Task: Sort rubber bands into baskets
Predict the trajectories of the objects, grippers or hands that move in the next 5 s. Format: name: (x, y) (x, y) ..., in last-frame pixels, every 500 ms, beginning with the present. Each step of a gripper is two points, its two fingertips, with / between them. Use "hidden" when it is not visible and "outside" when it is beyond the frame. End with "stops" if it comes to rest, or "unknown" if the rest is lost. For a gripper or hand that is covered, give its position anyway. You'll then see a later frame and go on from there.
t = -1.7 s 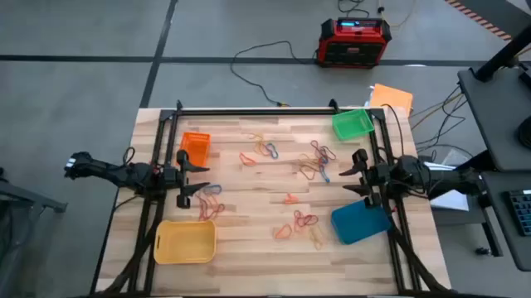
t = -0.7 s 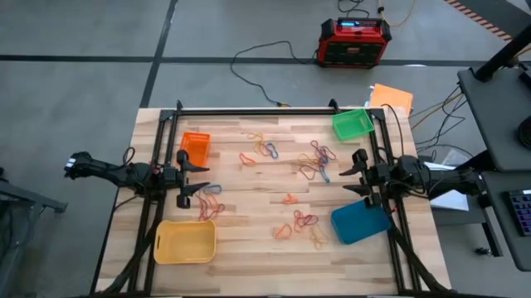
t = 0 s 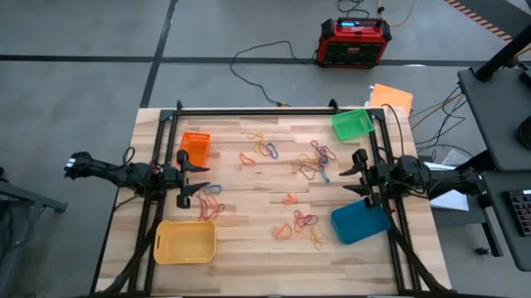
robot's left gripper: (210, 171)/(210, 183) (210, 171)/(210, 183) (210, 171)/(210, 183) (210, 171)/(210, 183) (210, 171)/(210, 183) (210, 171)/(210, 183) (210, 171)/(210, 183) (198, 160)/(197, 171) (202, 155)/(202, 163) (222, 169)/(223, 177) (237, 168)/(239, 180)
robot's right gripper: (339, 188)/(336, 178) (339, 188)/(336, 178) (339, 188)/(336, 178) (339, 188)/(336, 178) (339, 188)/(336, 178) (339, 188)/(336, 178) (339, 188)/(336, 178) (339, 188)/(336, 178) (340, 179)/(338, 170) (336, 165)/(338, 159) (333, 159)/(336, 153)

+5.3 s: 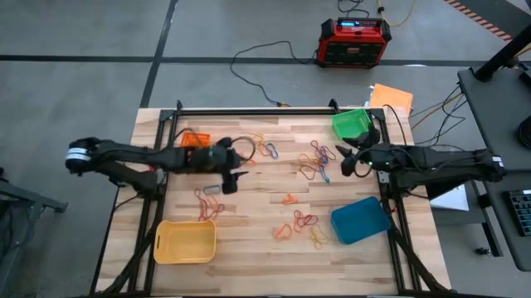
orange rubber band: (247, 160) (247, 160) (247, 160) (247, 160) hidden (246, 171) hidden hidden hidden (197, 239) (197, 239)
robot's left gripper: (247, 160)/(249, 171) (253, 161)/(252, 171) (249, 158)/(249, 167) (248, 164)/(248, 164) (250, 160)/(250, 160) (237, 198)/(237, 198) (195, 245)/(195, 245) (189, 239)/(189, 239) (193, 234)/(193, 240) (227, 207)/(226, 212) (240, 192)/(239, 195)
robot's right gripper: (334, 147)/(340, 141) (330, 156)/(334, 149) (330, 156)/(334, 149) (330, 156)/(334, 149) (330, 155)/(334, 149) (330, 156)/(334, 149) (330, 156)/(334, 149) (330, 156)/(334, 149) (330, 156)/(334, 149) (329, 153)/(334, 147) (315, 154)/(320, 148)

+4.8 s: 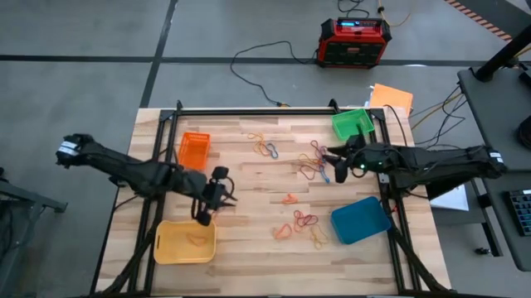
robot's left gripper: (238, 201)/(237, 204) (237, 179)/(236, 182) (230, 164)/(230, 167) (229, 158)/(230, 161) (229, 155)/(229, 158) (231, 155)/(231, 158) (234, 156)/(235, 159) (237, 152)/(237, 155) stops
robot's right gripper: (321, 156)/(325, 150) (320, 162)/(327, 157) (325, 170)/(332, 165) (320, 159)/(326, 154) (320, 164)/(326, 159) (322, 162)/(324, 161) (322, 156)/(322, 156) (329, 136)/(329, 136) (347, 126)/(347, 126) (345, 123)/(346, 123) (344, 121)/(349, 119)

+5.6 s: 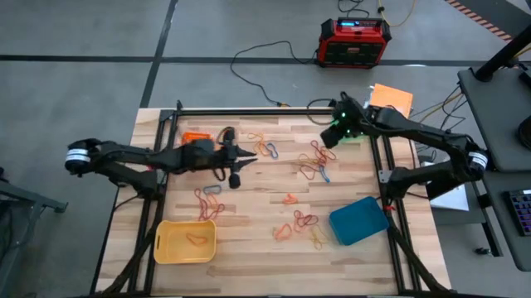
red rubber band: (201, 204) (201, 204) (201, 204) (201, 204) (201, 204) (201, 204) (201, 204) (201, 204) (201, 204) (201, 204) (203, 194)
robot's left gripper: (258, 156)/(258, 159) (261, 159)/(261, 161) (239, 162)/(239, 164) (216, 177)/(216, 179) (208, 187)/(208, 189) (199, 193)/(200, 195) (203, 197)/(204, 198) (198, 196)/(200, 198) (194, 196)/(202, 202) (198, 197)/(203, 201) (201, 199)/(201, 199)
robot's right gripper: (329, 131)/(334, 128) (323, 136)/(329, 131) (319, 138)/(325, 133) stops

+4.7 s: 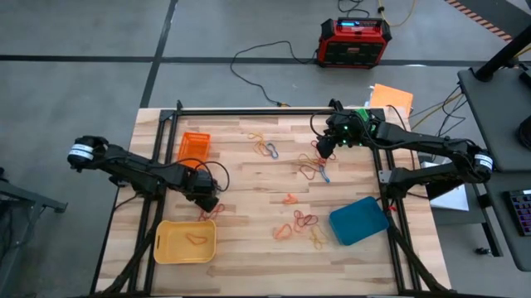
red rubber band: (201, 204) (205, 186) (209, 168) (212, 150) hidden hidden hidden (198, 152) (198, 152) hidden hidden
robot's left gripper: (199, 198)/(201, 200) (203, 197)/(203, 197) (213, 173)/(213, 173) (208, 147)/(208, 147) (191, 137)/(191, 137) (192, 141)/(192, 141) (189, 139)/(192, 141) (220, 142)/(223, 147) (234, 161)/(234, 166) (243, 161)/(242, 167) (243, 170)/(242, 176)
robot's right gripper: (317, 137)/(322, 132) (317, 137)/(322, 132) (317, 137)/(322, 132) (314, 134)/(320, 129) (315, 133)/(320, 128) (313, 129)/(319, 124) (313, 129)/(319, 124) (304, 152)/(308, 147) (306, 179)/(310, 174) (301, 197)/(307, 190) (294, 201)/(298, 192)

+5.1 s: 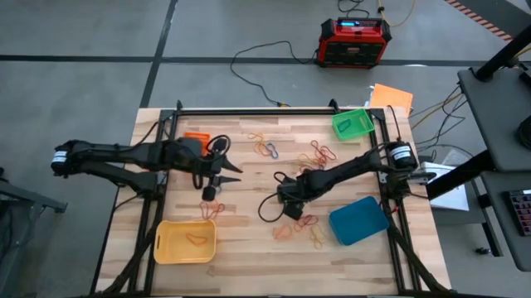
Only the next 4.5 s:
twisted orange rubber band: hidden hidden (272, 206) (265, 207) (261, 206) (258, 208) (254, 210) (233, 220) hidden hidden
robot's left gripper: (242, 174)/(241, 180) (241, 193)/(240, 199) (252, 205)/(253, 212) (255, 200)/(257, 213) (260, 202)/(263, 214) (261, 204)/(261, 204) (257, 207)/(257, 207) (202, 236)/(202, 236) (179, 249)/(179, 249) (175, 245)/(175, 248)
robot's right gripper: (294, 201)/(298, 193) (291, 193)/(291, 193) (271, 202)/(271, 202) (262, 200)/(262, 200) (260, 197)/(260, 197) (260, 196)/(260, 196) (261, 196)/(261, 189) (268, 191)/(269, 180) (269, 176)/(271, 165) (273, 170)/(276, 160)

